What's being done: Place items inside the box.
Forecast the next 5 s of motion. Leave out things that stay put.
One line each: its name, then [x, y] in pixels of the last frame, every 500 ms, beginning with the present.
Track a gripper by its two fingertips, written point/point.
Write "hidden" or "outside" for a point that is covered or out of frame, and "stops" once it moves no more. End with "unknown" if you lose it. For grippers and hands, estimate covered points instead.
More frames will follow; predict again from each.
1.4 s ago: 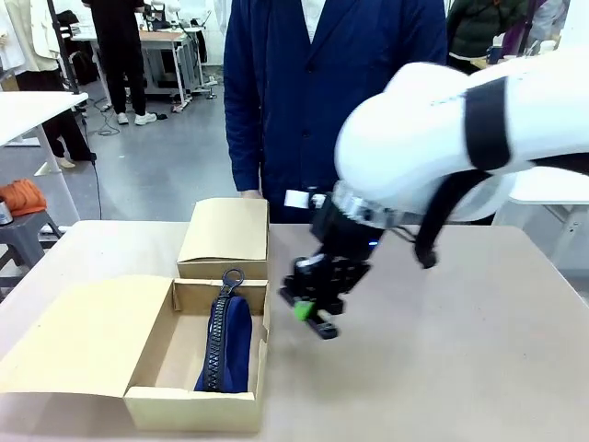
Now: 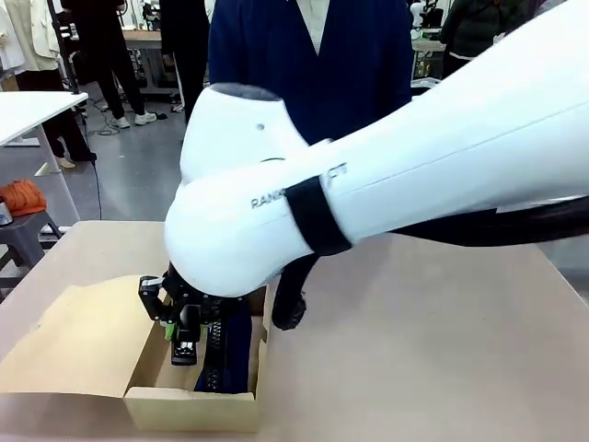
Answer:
black stapler: [186, 335] [184, 342] [182, 350] [180, 355] stops
robot's right gripper: [194, 336]/[171, 334] [205, 327]/[151, 324] [203, 323]/[154, 320] [230, 318]/[174, 314] [356, 289]/[313, 262] [498, 263]/[482, 213] [584, 335]/outside [575, 302]/[587, 256] stops

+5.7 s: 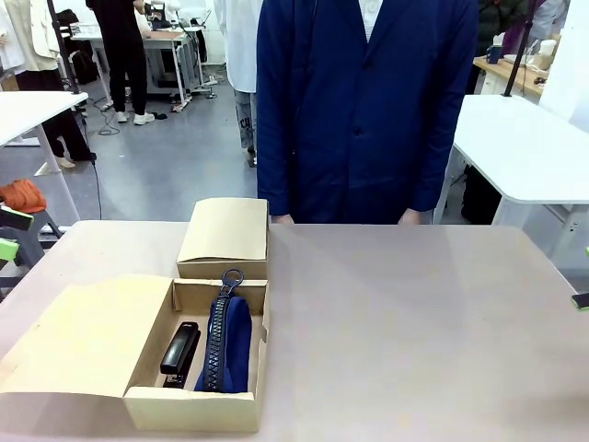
cardboard box with hinged lid: [152, 352] [152, 352] [152, 352] [151, 350] [154, 346] [176, 343] [199, 339] [201, 349] [201, 350] [202, 355] [202, 355]
robot's left gripper: [13, 256]/[28, 227] [35, 269]/[45, 229] [24, 303]/[28, 262] [47, 339]/[57, 300] [68, 325]/[85, 290] [83, 277]/[105, 241] [173, 289]/[196, 250] [170, 275]/[189, 237] [245, 273]/[246, 236] [246, 332]/[255, 292] [249, 338]/[258, 298]

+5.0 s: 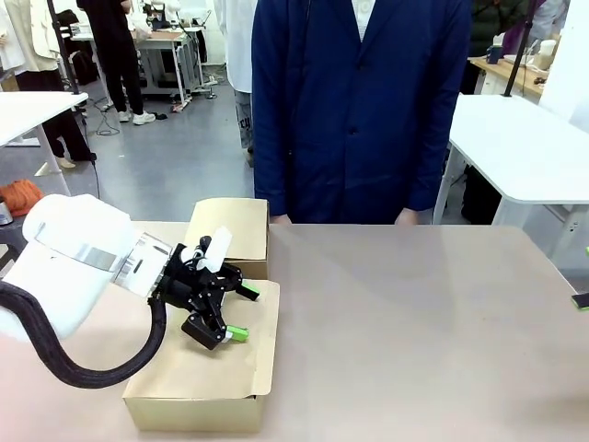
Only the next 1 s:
robot's left gripper: [249, 338]/[258, 298] [207, 301]/[220, 272] [120, 243]/[140, 258]

